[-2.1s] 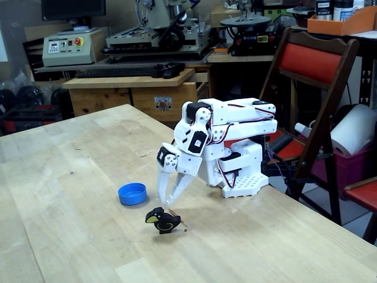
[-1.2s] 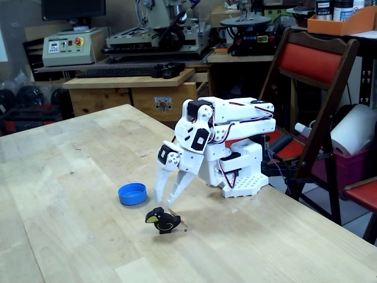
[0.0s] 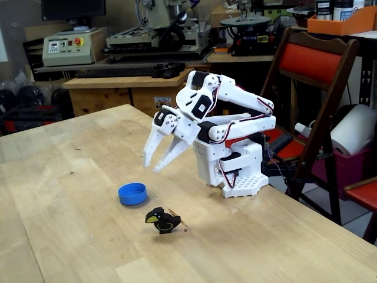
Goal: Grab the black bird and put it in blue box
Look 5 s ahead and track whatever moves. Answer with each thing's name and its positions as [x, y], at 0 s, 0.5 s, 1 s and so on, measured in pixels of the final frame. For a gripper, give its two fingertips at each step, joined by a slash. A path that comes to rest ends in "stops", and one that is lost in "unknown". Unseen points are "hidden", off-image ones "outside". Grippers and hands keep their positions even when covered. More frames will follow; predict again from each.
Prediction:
white robot gripper: [145, 168]/[156, 172] [131, 152]/[143, 156] [121, 150]/[133, 153] [136, 156]/[148, 157] [151, 161]/[164, 161] [129, 160]/[167, 163] [126, 171]/[169, 171] [133, 188]/[175, 178] [147, 196]/[184, 182] [161, 203]/[193, 186] [161, 208]/[193, 188]

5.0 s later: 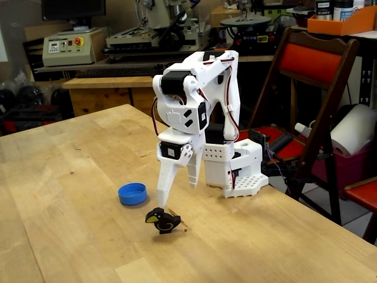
white robot gripper: [161, 208]/[193, 188] [135, 200]/[177, 185] [134, 212]/[175, 196] [134, 214]/[176, 197] [135, 215]/[176, 197] [137, 219]/[177, 199] [137, 222]/[178, 200] [132, 213]/[174, 197] [132, 210]/[175, 195] [133, 200]/[177, 189] [133, 200]/[177, 190]

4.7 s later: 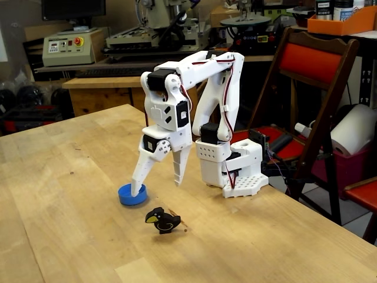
white robot gripper: [134, 196]/[178, 186] [132, 203]/[177, 193] [131, 210]/[176, 199] [134, 216]/[178, 203] [136, 227]/[179, 209] [138, 229]/[180, 210] [146, 238]/[186, 213] stops

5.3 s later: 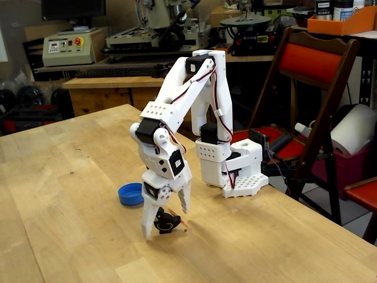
black toy bird: [163, 221] [163, 219] [171, 215] [176, 211] [177, 210] [151, 209] [119, 188] [114, 175] [120, 171] [120, 168] [120, 167]
white robot gripper: [147, 239]/[186, 213] [154, 236]/[184, 215] [166, 229]/[185, 214] [174, 224]/[186, 213] [177, 221]/[186, 212] [148, 221]/[159, 213] [115, 198]/[127, 195] [109, 184]/[121, 183] [115, 179]/[128, 179] [115, 177]/[128, 177] [115, 175]/[128, 175]

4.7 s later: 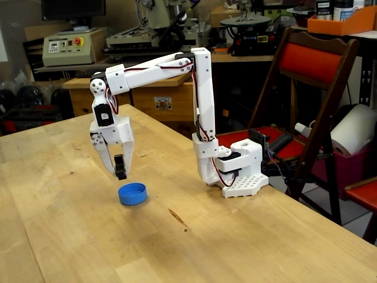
black toy bird: [120, 167] [120, 167] [119, 168] [119, 168] [136, 174] [130, 172] [128, 172] [125, 173] [124, 176] [130, 186] [130, 186]
white robot gripper: [115, 175]/[128, 175] [114, 175]/[127, 176] [114, 175]/[127, 176] [114, 176]/[127, 176] [132, 183]/[144, 182] [125, 180]/[137, 180] [122, 180]/[135, 181] [119, 181]/[132, 182] [114, 181]/[129, 182] [105, 183]/[129, 182] [106, 184]/[129, 182]

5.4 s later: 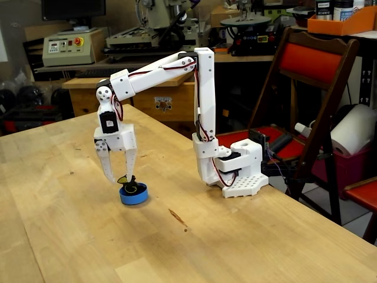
white robot gripper: [113, 182]/[129, 182] [97, 153]/[107, 154] [110, 132]/[117, 134] [131, 113]/[135, 116] [145, 132]/[150, 135] [155, 161]/[160, 163] [161, 185]/[165, 187] [165, 195]/[170, 196] [167, 201]/[172, 202] stops

